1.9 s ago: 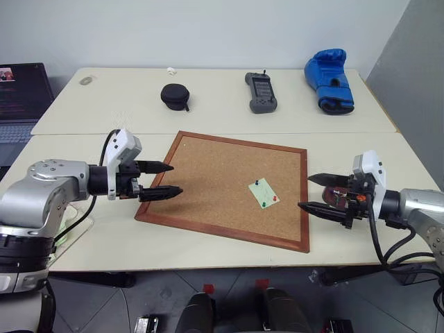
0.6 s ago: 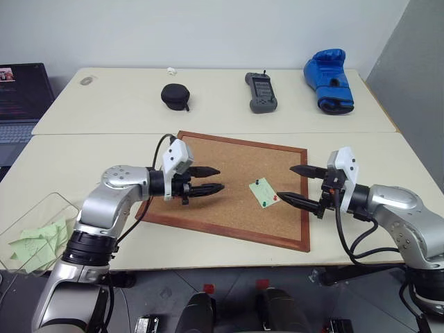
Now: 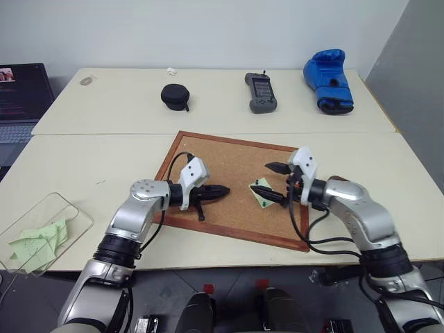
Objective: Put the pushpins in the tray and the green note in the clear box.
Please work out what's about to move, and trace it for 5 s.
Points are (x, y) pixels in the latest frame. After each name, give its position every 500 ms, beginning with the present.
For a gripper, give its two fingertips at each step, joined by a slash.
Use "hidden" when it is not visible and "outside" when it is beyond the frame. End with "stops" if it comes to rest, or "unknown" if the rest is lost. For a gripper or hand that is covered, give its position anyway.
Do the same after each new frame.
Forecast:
blue pushpin: (257, 182) (258, 182) (259, 181) (259, 179) (259, 176) hidden hidden (336, 191) stops
right gripper: (264, 165)/(250, 187) (260, 170)/(251, 184) (256, 176)/(253, 181) (254, 176)/(253, 178) (254, 173)/(254, 175) (296, 169)/(296, 171) (336, 179)/(335, 182) (337, 184)/(336, 186) (342, 183)/(339, 188) (353, 178)/(344, 184) (349, 176)/(341, 187)

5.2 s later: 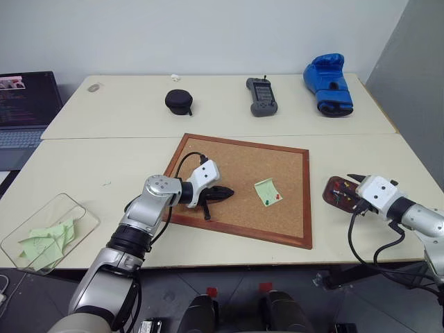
red pushpin: (277, 196) (278, 196) (277, 196) hidden hidden hidden hidden hidden (336, 191) hidden (338, 190)
right gripper: (347, 175)/(339, 188) (284, 180)/(279, 193) (272, 187)/(266, 198) (271, 186)/(267, 195) (271, 183)/(269, 188) (280, 180)/(279, 182) (321, 175)/(321, 177) (340, 177)/(339, 179) (343, 180)/(338, 185) (334, 176)/(316, 190) (274, 188)/(262, 209)

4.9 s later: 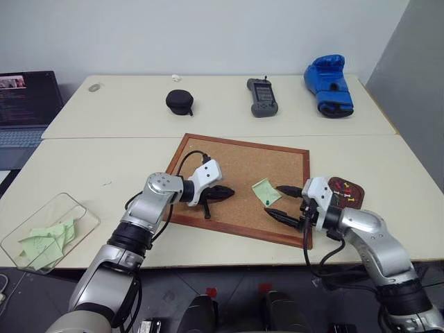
green pushpin: (267, 203) (267, 203) (267, 202) (266, 199) (266, 187) (271, 184) (266, 184) (258, 183) (254, 183) (252, 181) (251, 177)
green note: (266, 192) (266, 192) (266, 192) (266, 190) (267, 179) (272, 176) (268, 170) (260, 168) (256, 167) (254, 164) (254, 168)
left gripper: (235, 191)/(235, 194) (235, 191)/(235, 194) (235, 191)/(235, 194) (235, 191)/(235, 194) (234, 189)/(235, 192) (233, 176)/(235, 181) (247, 163)/(242, 168) (261, 167)/(256, 171) stops
right gripper: (275, 187)/(264, 209) (266, 190)/(256, 209) (263, 195)/(257, 205) (262, 195)/(260, 198) (263, 183)/(261, 186) (267, 181)/(266, 184) (262, 181)/(261, 184) (253, 181)/(253, 184) (249, 181)/(249, 184) (248, 178)/(247, 182) (247, 174)/(246, 178)

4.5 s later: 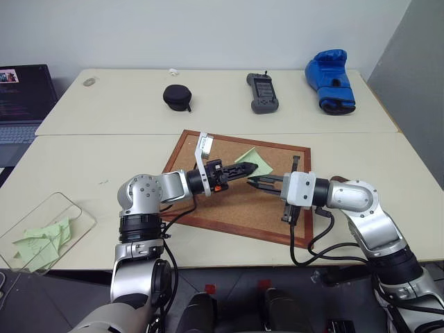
green pushpin: (252, 181) (251, 177) (250, 173) (288, 176) (326, 186) (342, 191) (341, 193) hidden hidden hidden hidden
green note: (254, 164) (254, 168) (253, 172) (267, 179) (282, 185) (288, 188) (287, 188) (287, 188) (266, 176) (232, 157) (177, 135)
left gripper: (258, 166)/(256, 167) (258, 169)/(256, 170) (258, 171)/(257, 173) (271, 177)/(270, 179) (287, 182)/(287, 184) (293, 186)/(292, 188) (293, 186)/(292, 188) (292, 185)/(291, 187) (271, 173)/(271, 175) (237, 153)/(236, 155) (180, 132)/(180, 135)
right gripper: (248, 178)/(247, 182) (247, 174)/(246, 178) (246, 170)/(246, 174) (286, 173)/(284, 177) (326, 182)/(324, 185) (343, 185)/(340, 189) (348, 183)/(335, 187) (352, 182)/(332, 187) (333, 175)/(313, 186) (299, 162)/(283, 185) (262, 152)/(250, 187)

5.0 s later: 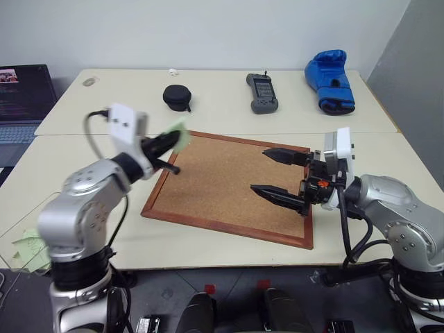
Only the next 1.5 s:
green note: (177, 135) (119, 180) (61, 225) (50, 229)
left gripper: (180, 132)/(180, 135) (117, 176)/(118, 179) (53, 220)/(55, 223) (30, 223)/(49, 233)
right gripper: (262, 152)/(250, 187) (250, 154)/(243, 191) (238, 156)/(237, 196) (237, 156)/(235, 194)

